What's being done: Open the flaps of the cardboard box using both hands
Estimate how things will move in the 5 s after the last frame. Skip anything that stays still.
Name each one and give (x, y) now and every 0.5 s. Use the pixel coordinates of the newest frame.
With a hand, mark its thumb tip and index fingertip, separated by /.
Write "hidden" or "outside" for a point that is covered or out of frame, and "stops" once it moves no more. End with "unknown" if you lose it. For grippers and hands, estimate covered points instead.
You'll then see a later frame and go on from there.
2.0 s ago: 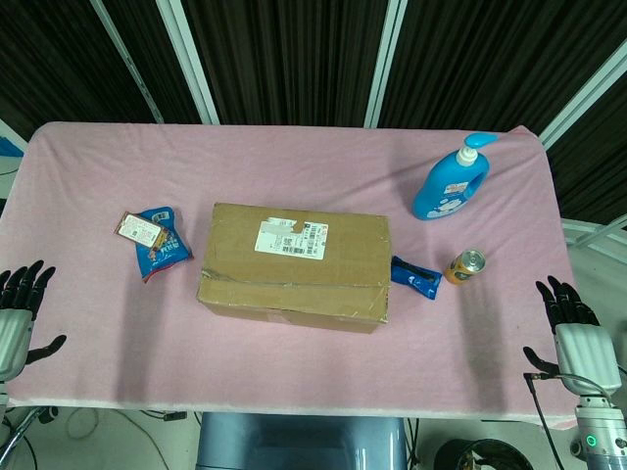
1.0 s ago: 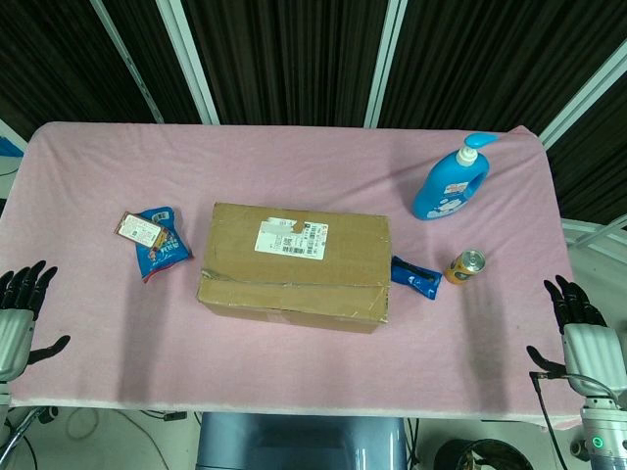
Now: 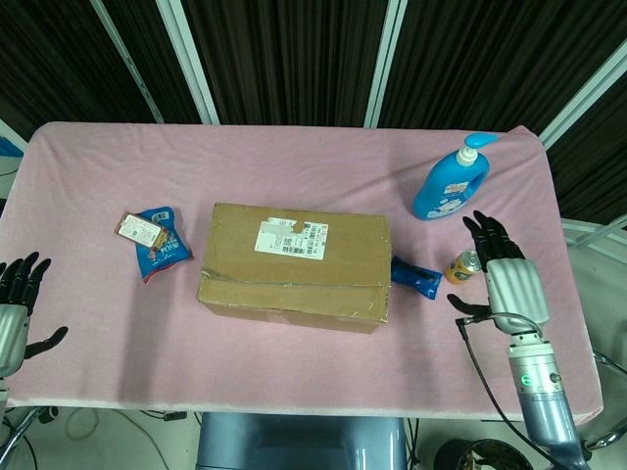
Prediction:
brown cardboard box: (295, 266) (295, 266) (295, 266) (295, 266) (295, 266) (296, 245) (295, 266) stops
left robot hand: (66, 328)/(50, 259) (66, 325)/(44, 258) (62, 323)/(37, 255) (65, 325)/(41, 255) (67, 326)/(43, 257) (66, 325)/(40, 256) (66, 327)/(42, 258) (72, 328)/(54, 258) (106, 278)/(118, 229) (165, 232)/(192, 199) (220, 220)/(242, 200)
right robot hand: (449, 296)/(464, 217) (395, 299)/(401, 225) (387, 295)/(393, 226) (373, 287)/(377, 214) (363, 248)/(369, 165) (384, 178)/(404, 104) (403, 194)/(429, 123) (490, 280)/(512, 211) (517, 309)/(537, 244) (518, 313)/(539, 249) (517, 313)/(540, 250)

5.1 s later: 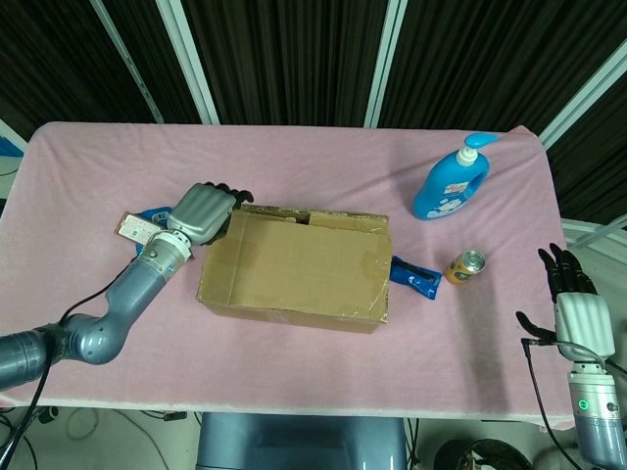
brown cardboard box: (295, 266) (295, 266) (295, 266) (295, 269) (295, 271) (295, 281) (295, 297) (296, 284) (296, 294) (296, 305) (296, 304)
left robot hand: (231, 217)/(252, 200) (243, 227)/(265, 211) (245, 229)/(266, 213) (249, 228)/(270, 219) (254, 239)/(281, 234) (255, 272)/(286, 269) (253, 313)/(286, 311) (257, 318)/(292, 319) (262, 334)/(295, 339) (254, 347)/(287, 336) (193, 326)/(217, 279)

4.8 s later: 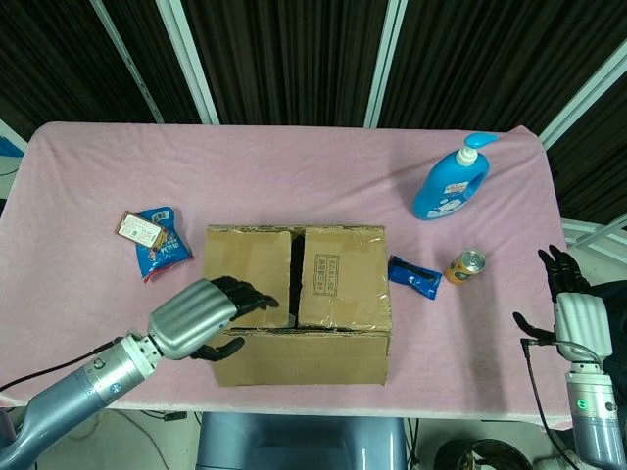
left robot hand: (242, 340)/(277, 305) (120, 305)/(127, 240) (79, 320)/(69, 257) (81, 319)/(71, 257) (80, 318)/(69, 254) (80, 317)/(68, 254) (82, 318)/(69, 254) (84, 319)/(72, 255) stops
right robot hand: (514, 313)/(540, 251) (502, 304)/(515, 238) (440, 242)/(411, 221) (340, 269)/(318, 266) (312, 282)/(297, 280) (303, 289)/(290, 288) (305, 291)/(294, 292) (308, 291)/(297, 292) (314, 288)/(302, 286) (326, 282)/(313, 277) (339, 274)/(328, 267)

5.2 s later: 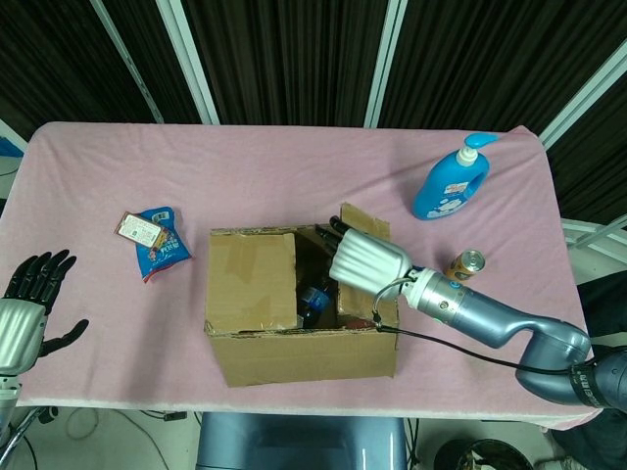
left robot hand: (87, 321)/(75, 257) (86, 321)/(74, 257) (87, 321)/(74, 257) (87, 321)/(75, 257) (87, 322)/(76, 258) (87, 322)/(77, 258) (86, 321)/(77, 258) (104, 305)/(104, 244) (175, 274)/(194, 231) (262, 250)/(297, 230) (298, 269)/(330, 255)
right robot hand: (343, 271)/(332, 263) (352, 262)/(339, 254) (363, 254)/(346, 243) (384, 245)/(367, 230) (416, 239)/(399, 222) (449, 239)/(428, 220) (476, 247)/(449, 209) (521, 285)/(520, 225) (541, 306)/(562, 246) stops

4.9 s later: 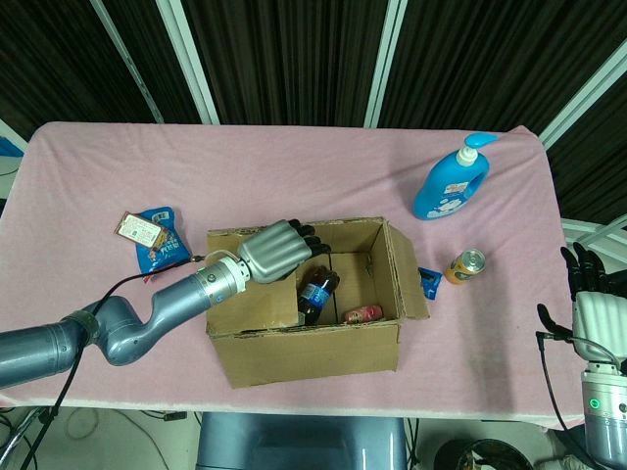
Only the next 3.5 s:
brown cardboard box: (309, 299) (309, 299) (308, 299) (307, 299) (305, 298) (304, 298) (297, 299) (288, 299)
left robot hand: (297, 266)/(330, 251) (302, 280)/(329, 270) (303, 280)/(323, 271) (301, 271)/(318, 267) (277, 268)/(287, 265) (236, 265)/(246, 263) (193, 267)/(206, 266) (156, 271)/(169, 274)

